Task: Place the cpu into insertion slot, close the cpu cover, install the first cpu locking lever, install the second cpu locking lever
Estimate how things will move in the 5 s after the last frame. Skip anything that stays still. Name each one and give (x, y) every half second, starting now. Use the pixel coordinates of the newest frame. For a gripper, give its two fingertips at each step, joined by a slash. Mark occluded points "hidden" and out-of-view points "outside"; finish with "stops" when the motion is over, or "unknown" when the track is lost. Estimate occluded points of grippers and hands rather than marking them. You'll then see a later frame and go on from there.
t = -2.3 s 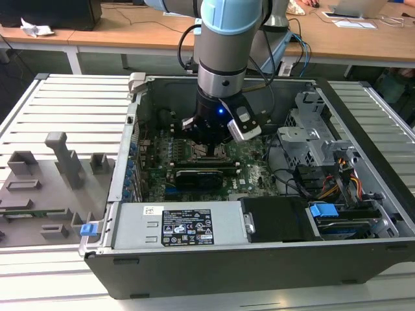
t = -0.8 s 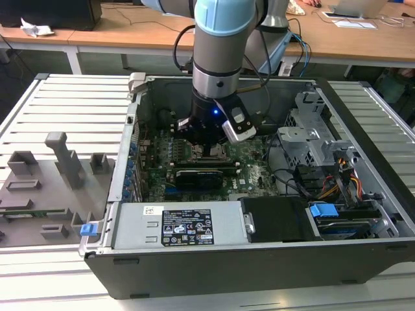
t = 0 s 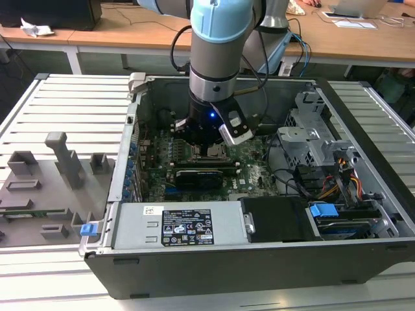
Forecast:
gripper: (204, 154)/(204, 154) (201, 155)/(201, 155) (199, 156)/(198, 156) (198, 157)/(198, 157) (198, 158)/(198, 158) (199, 159)/(198, 159) (196, 159)/(196, 159) (195, 160)/(195, 161) stops

